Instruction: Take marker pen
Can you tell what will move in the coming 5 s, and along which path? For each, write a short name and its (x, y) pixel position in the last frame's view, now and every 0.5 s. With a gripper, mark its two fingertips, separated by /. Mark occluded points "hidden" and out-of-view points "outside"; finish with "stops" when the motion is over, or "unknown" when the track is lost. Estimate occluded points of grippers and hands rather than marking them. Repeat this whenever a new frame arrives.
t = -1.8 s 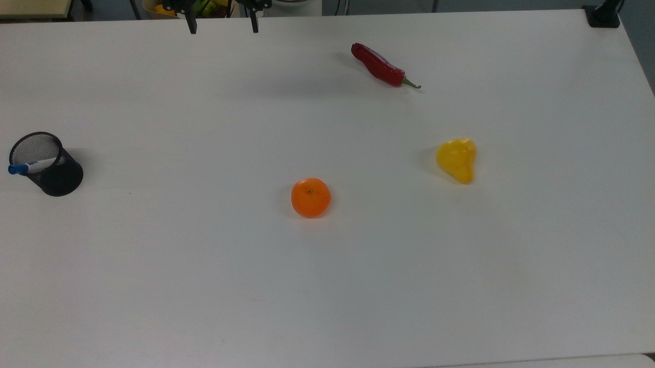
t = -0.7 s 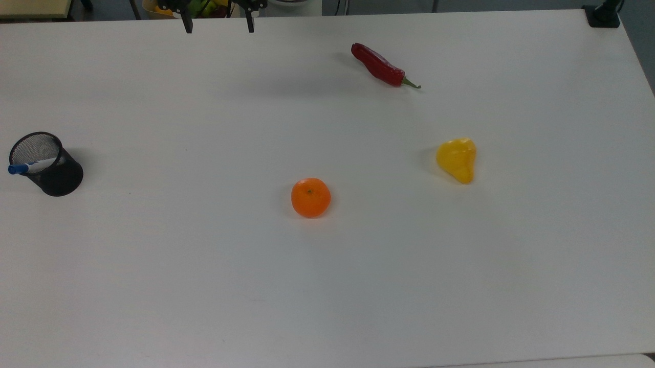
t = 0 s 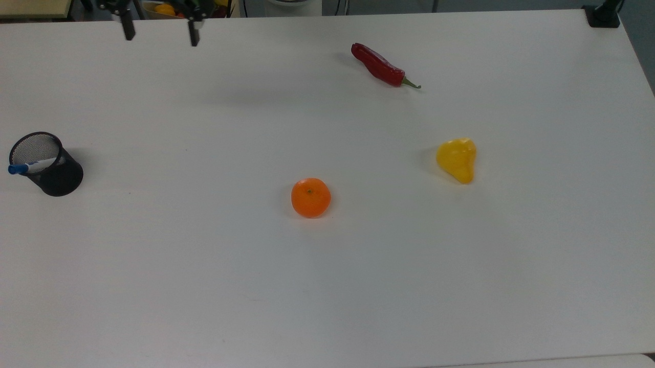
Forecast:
blue and white marker pen: (38, 166) (38, 166) (38, 166) (38, 166) (38, 166) (38, 166) (38, 166) (38, 166) (37, 166) (34, 166) (7, 147)
gripper: (135, 43)/(194, 47) (46, 61)/(102, 76) outside/(36, 111) outside/(31, 154) outside/(27, 168) outside/(25, 179) (1, 174)/(23, 188) (5, 181)/(21, 191) (9, 185)/(17, 189) (4, 184)/(11, 188) outside

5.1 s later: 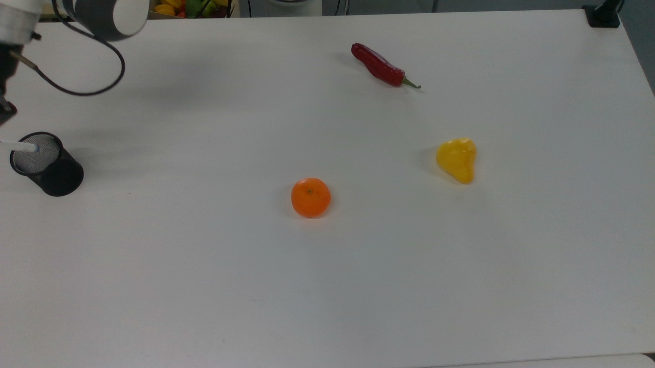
blue and white marker pen: (3, 144) (2, 114) (63, 92) (181, 68) (263, 76) (313, 94) (336, 128) (339, 148) (340, 158) stops
gripper: outside outside (7, 86)/(15, 89) (155, 87)/(165, 88) (255, 105)/(264, 105) (315, 129)/(323, 128) (339, 163)/(348, 162) (343, 185)/(351, 184) (337, 188)/(358, 185) (325, 186)/(369, 179) (316, 153)/(364, 148)

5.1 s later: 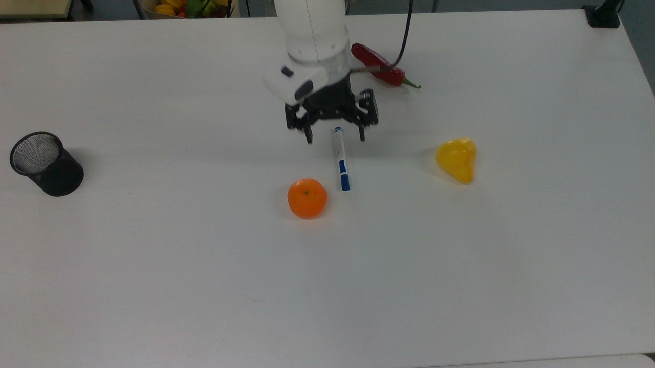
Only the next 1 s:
gripper: (313, 142)/(361, 138) (269, 52)/(322, 52) outside/(270, 2)

